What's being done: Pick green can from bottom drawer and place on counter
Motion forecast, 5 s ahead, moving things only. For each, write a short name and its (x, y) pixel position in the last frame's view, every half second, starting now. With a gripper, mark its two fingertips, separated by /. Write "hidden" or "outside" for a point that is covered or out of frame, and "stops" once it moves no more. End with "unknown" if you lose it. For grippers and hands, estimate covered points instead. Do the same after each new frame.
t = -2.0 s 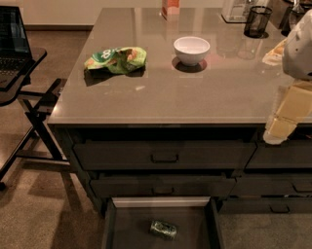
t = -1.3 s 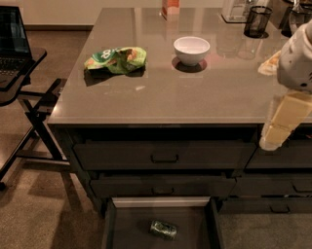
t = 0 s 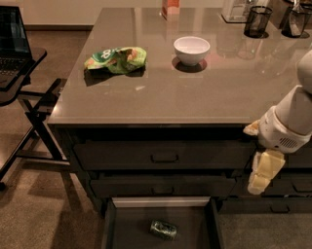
robot gripper: (244, 130)/(253, 192) (243, 156)/(250, 219) (239, 176)/(243, 240) (235, 176)/(237, 239) (222, 177)/(222, 235) (213, 178)/(213, 234) (207, 181)/(207, 234) (199, 192)/(200, 242) (192, 203)/(192, 247) (185, 208)/(185, 247) (183, 209)/(181, 247)

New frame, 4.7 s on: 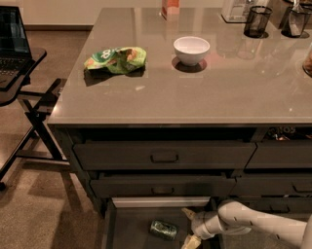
robot gripper: (183, 210)/(182, 247) (182, 208)/(180, 247) (182, 207)/(177, 247) (181, 207)/(176, 247) (180, 211)/(177, 247) (178, 210)/(175, 247) (174, 210)/(172, 247) (170, 213)/(169, 247) (167, 221)/(166, 239) stops

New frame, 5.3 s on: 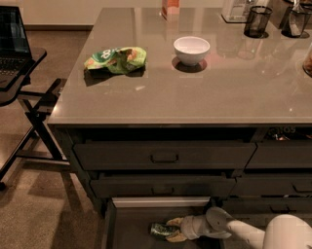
green can: (165, 231) (172, 232) (183, 232) (194, 228) (203, 215) (205, 212) (207, 210) (205, 196) (204, 183) (207, 167) (220, 147)
robot gripper: (167, 223)/(167, 239) (175, 225)/(174, 242) (187, 226)/(185, 243) (198, 221)/(196, 239) (207, 207)/(205, 227) (210, 203)/(207, 223) (211, 201)/(209, 221) (209, 186)/(209, 209) (207, 170)/(209, 197) (211, 153)/(214, 182) (226, 134)/(227, 163)

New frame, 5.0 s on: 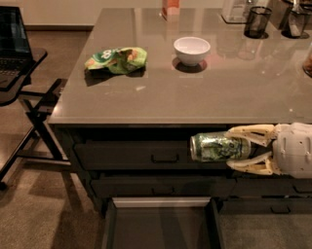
green can: (220, 147) (219, 140) (220, 123) (206, 95) (187, 75) (177, 69) (173, 67) (171, 72) (169, 77) (167, 81) (167, 83)
robot gripper: (226, 134)/(227, 163) (224, 127)/(226, 156) (223, 108)/(227, 139) (207, 80)/(215, 109) (188, 60)/(196, 88) (179, 55)/(183, 80) (176, 53)/(177, 77) (175, 58)/(175, 80) (173, 64)/(173, 85) (170, 68)/(171, 89) (170, 70)/(170, 91)

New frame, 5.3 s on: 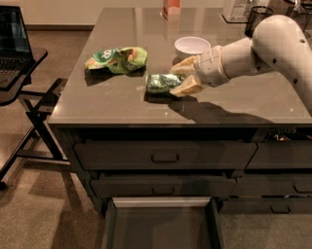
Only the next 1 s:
robot gripper: (170, 71)/(170, 92) (172, 65)/(172, 97) (180, 47)/(177, 113)

